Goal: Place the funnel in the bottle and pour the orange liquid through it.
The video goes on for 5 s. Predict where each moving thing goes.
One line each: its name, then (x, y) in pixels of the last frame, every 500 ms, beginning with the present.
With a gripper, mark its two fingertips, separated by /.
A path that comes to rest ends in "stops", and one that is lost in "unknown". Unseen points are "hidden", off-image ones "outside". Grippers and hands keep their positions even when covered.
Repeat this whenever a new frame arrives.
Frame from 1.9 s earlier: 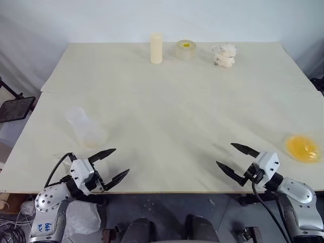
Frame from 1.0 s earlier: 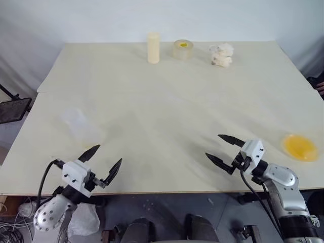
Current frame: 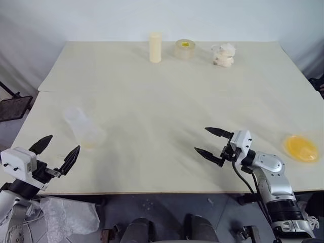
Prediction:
translucent conical flask: (85, 129) (84, 129) (91, 126) (135, 110) (181, 114) (183, 120) stops
left gripper: (53, 135)/(80, 145) (70, 113)/(93, 125) (84, 107)/(99, 113) (135, 92)/(147, 101) (187, 96)/(195, 110) (184, 103)/(192, 123) (158, 102)/(167, 121) (98, 116)/(116, 129) (32, 150)/(61, 157) (22, 156)/(52, 163) (40, 152)/(54, 157)
right gripper: (205, 128)/(194, 147) (206, 128)/(194, 147) (208, 126)/(197, 146) (215, 123)/(202, 143) (222, 125)/(207, 144) (227, 128)/(210, 146) (225, 127)/(210, 147) (214, 128)/(204, 149) (202, 129)/(196, 151) (196, 130)/(192, 153) (197, 131)/(192, 153)

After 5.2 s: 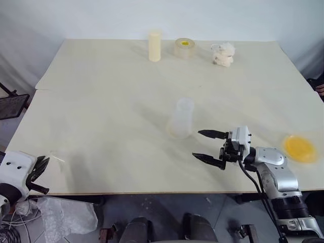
clear funnel: (60, 159) (72, 139) (116, 90) (155, 72) (173, 84) (183, 92) (183, 95) (185, 97) stops
left gripper: (45, 155)/(50, 157) (59, 134)/(62, 135) (108, 80)/(111, 82) (147, 66)/(149, 68) (166, 78)/(168, 80) (178, 87)/(179, 89) (178, 91)/(180, 93) (181, 92)/(182, 94) (180, 85)/(183, 87) (158, 80)/(163, 83) (146, 91)/(150, 103)
right gripper: (197, 132)/(192, 153) (200, 129)/(194, 151) (205, 125)/(197, 147) (212, 126)/(201, 147) (216, 126)/(202, 147) (218, 125)/(203, 147) (219, 124)/(203, 145) (218, 124)/(203, 144) (221, 125)/(205, 146) (229, 127)/(212, 147) (269, 136)/(244, 150)

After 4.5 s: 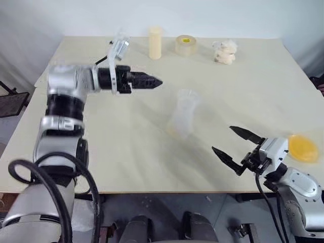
large clear plastic carafe: (313, 139) (313, 139) (313, 139) (313, 139) (313, 139) (313, 139) (314, 139) (301, 125) (267, 101) (223, 76) (226, 65)
left gripper: (158, 80)/(163, 83) (146, 91)/(150, 103) (134, 103)/(138, 123) (134, 108)/(138, 130) (137, 112)/(140, 136) (137, 113)/(141, 137) (135, 114)/(140, 137) (134, 112)/(139, 135) (133, 107)/(138, 130) (133, 101)/(138, 124) (134, 100)/(139, 124)
right gripper: (229, 127)/(212, 147) (269, 136)/(244, 150) (309, 145)/(276, 152) (323, 141)/(300, 148) (323, 139)/(323, 150) outside (323, 118)/(323, 123) (319, 101)/(306, 106) (271, 87)/(261, 82) (197, 80)/(207, 61) (195, 78)/(202, 59)

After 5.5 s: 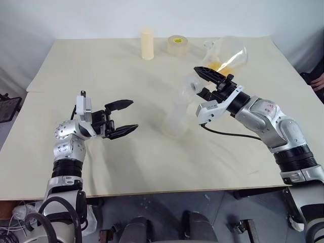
large clear plastic carafe: (221, 60) (220, 57) (218, 55) (217, 52) (216, 47) (215, 44) (215, 43) (214, 44) (223, 48) (252, 85) (255, 92)
left gripper: (134, 102)/(139, 125) (134, 102)/(139, 125) (135, 102)/(140, 125) (135, 102)/(140, 125) (135, 102)/(140, 125) (135, 102)/(140, 125) (135, 102)/(140, 125) (136, 101)/(140, 125) (136, 98)/(141, 122) (138, 97)/(143, 119) (138, 99)/(144, 119)
right gripper: (191, 85)/(193, 68) (191, 84)/(192, 67) (190, 83)/(190, 66) (189, 83)/(188, 66) (188, 80)/(187, 64) (188, 78)/(185, 63) (188, 78)/(185, 65) (189, 79)/(185, 67) (202, 70)/(196, 60) (263, 59)/(240, 67) (276, 59)/(251, 65)

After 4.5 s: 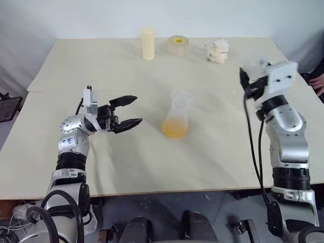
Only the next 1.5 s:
large clear plastic carafe: (252, 85) (255, 92) (258, 98) (261, 104)
right gripper: (263, 59)/(240, 67) (276, 59)/(251, 65) (289, 59)/(261, 63) (300, 53)/(270, 56)

